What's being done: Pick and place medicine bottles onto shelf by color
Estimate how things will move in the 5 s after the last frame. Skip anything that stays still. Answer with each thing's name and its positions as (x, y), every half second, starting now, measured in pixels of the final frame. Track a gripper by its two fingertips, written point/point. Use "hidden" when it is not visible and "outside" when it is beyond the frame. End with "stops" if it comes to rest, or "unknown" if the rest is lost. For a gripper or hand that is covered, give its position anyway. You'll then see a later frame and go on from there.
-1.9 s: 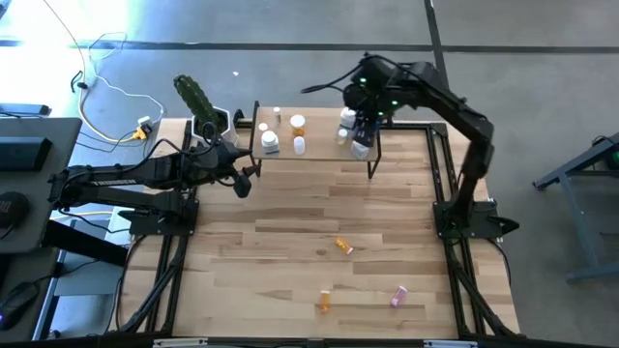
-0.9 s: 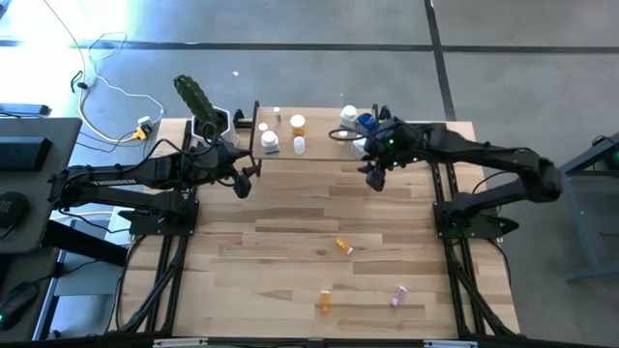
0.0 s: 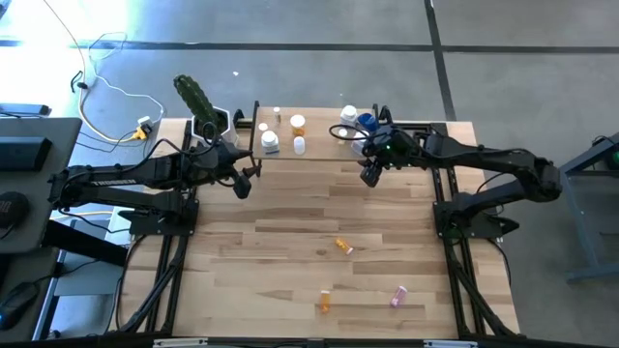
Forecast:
robot's left gripper: (253, 153)/(261, 166) (255, 157)/(262, 170) (261, 181)/(265, 196) (261, 196)/(262, 212) stops
robot's right gripper: (358, 162)/(364, 154) (357, 192)/(362, 184) (359, 223)/(367, 219) (376, 260)/(387, 260) (390, 284)/(402, 284) (390, 299)/(402, 299) (389, 303)/(401, 303) (390, 300)/(402, 300) (391, 299)/(403, 299) (391, 299)/(402, 299) (390, 301)/(396, 300)

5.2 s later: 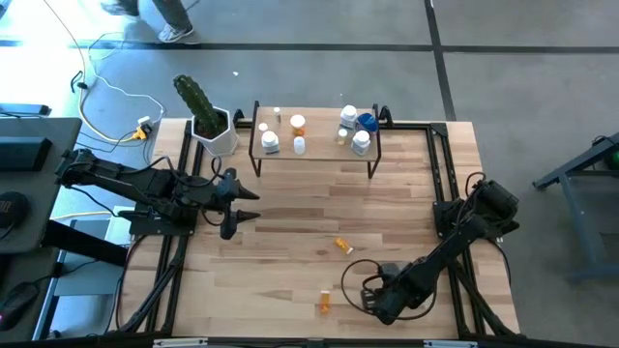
pink pill bottle: hidden hidden hidden (305, 236) (300, 229) (299, 229) (298, 228) (298, 227) (296, 225) (293, 216) (294, 182)
robot's left gripper: (259, 199)/(260, 215) (259, 202)/(260, 218) (263, 206)/(262, 223) (278, 217)/(275, 233) (291, 217)/(287, 232) (299, 219)/(296, 234) (299, 222)/(296, 235) (298, 225)/(297, 231) (298, 224)/(296, 231) (298, 218)/(296, 225) (297, 186)/(297, 193)
robot's right gripper: (381, 303)/(386, 302) (347, 291)/(352, 289) (320, 265)/(324, 262) (303, 245)/(307, 241) (300, 237)/(302, 231) (299, 236)/(301, 231) (299, 234)/(301, 229) (298, 234)/(301, 229) (298, 236)/(301, 230) (300, 230)/(306, 219) (315, 194)/(321, 183)

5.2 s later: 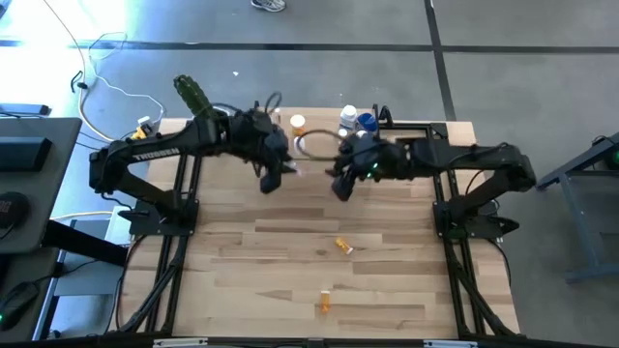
pink pill bottle: (294, 168) (288, 114) (287, 86) (292, 70) (305, 94) (317, 120) hidden hidden hidden hidden (318, 145)
robot's left gripper: (295, 165)/(295, 172) (284, 110)/(286, 117) (263, 56)/(268, 65) (280, 51)/(284, 60) (311, 96)/(313, 104) (319, 122)/(320, 129) (316, 134)/(317, 141) (318, 139)/(318, 146) (318, 145)/(318, 152) (318, 146)/(317, 153) (316, 139)/(316, 150)
robot's right gripper: (325, 172)/(332, 161) (348, 127)/(358, 118) (358, 121)/(368, 112) (362, 124)/(372, 115) stops

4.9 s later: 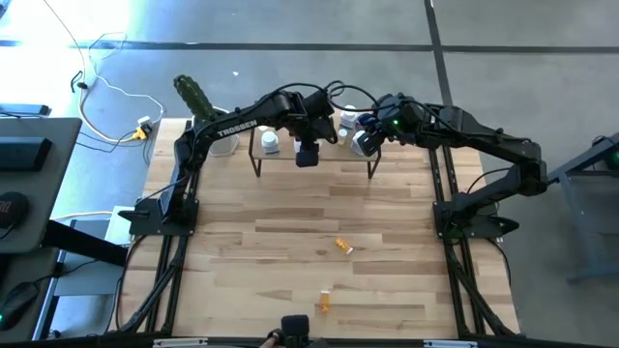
robot's left gripper: (316, 140)/(316, 150) (316, 138)/(316, 150) (316, 139)/(315, 150) (316, 135)/(315, 146) (309, 140)/(308, 152) (299, 170)/(297, 182) (280, 196)/(277, 209) (266, 208)/(265, 221) (262, 227)/(260, 239) (258, 237)/(255, 249) (257, 238)/(255, 251)
robot's right gripper: (364, 125)/(374, 116) (364, 125)/(374, 116) (364, 125)/(374, 116) (363, 125)/(374, 116) (359, 135)/(368, 128) (357, 157)/(366, 150) (352, 185)/(361, 179) (347, 218)/(356, 210) (343, 240)/(352, 232) (342, 249)/(351, 240) (342, 250)/(351, 242)

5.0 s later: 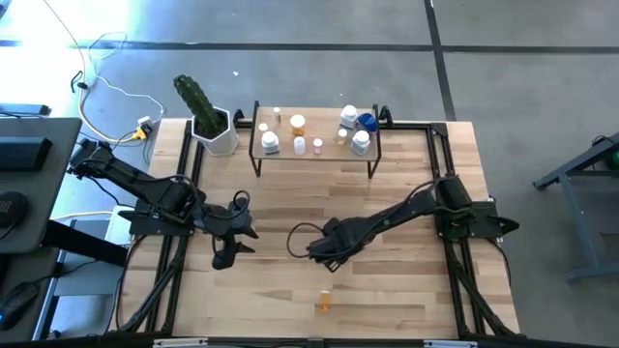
orange pill bottle: hidden hidden hidden hidden hidden hidden hidden (284, 260) (282, 252) (283, 243) (281, 235)
robot's left gripper: (257, 238)/(255, 251) (257, 238)/(254, 251) (257, 238)/(254, 251) (256, 240)/(253, 253) (254, 244)/(250, 256) (252, 246)/(249, 258) (247, 258)/(242, 268) (251, 264)/(247, 272) (258, 262)/(256, 268) (265, 253)/(266, 255) (275, 241)/(278, 241)
robot's right gripper: (342, 250)/(351, 242) (345, 253)/(353, 244) (347, 254)/(353, 248) (346, 261)/(351, 257) (320, 264)/(324, 258) (307, 263)/(310, 256) (304, 275)/(305, 268) (293, 269)/(294, 261) (291, 256)/(290, 247) (292, 241)/(288, 234) (286, 229)/(282, 223)

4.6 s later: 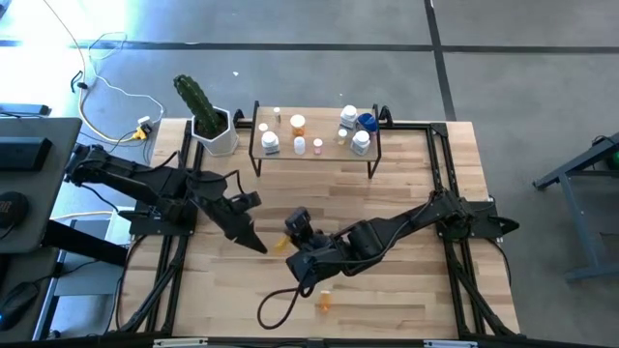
orange pill bottle: (283, 241) (280, 233) (280, 232) (280, 231) (283, 225) (289, 209) (289, 194) (289, 180) (289, 164) (286, 145) (285, 136)
robot's left gripper: (266, 251)/(268, 252) (277, 241)/(280, 241) (277, 241)/(279, 241) (277, 242)/(278, 242) (279, 237)/(280, 238) (286, 215)/(286, 217) (287, 206)/(287, 208) (289, 197)/(289, 199) (290, 176)/(290, 178) (288, 152)/(289, 154) (286, 142)/(288, 146)
robot's right gripper: (291, 238)/(287, 231) (285, 227)/(282, 221) (285, 227)/(282, 221) (286, 227)/(282, 221) (286, 225)/(283, 213) (291, 205)/(294, 192) (292, 193)/(295, 181) (294, 183)/(295, 171) (302, 153)/(303, 143) (313, 119)/(317, 108) (313, 103)/(320, 89)

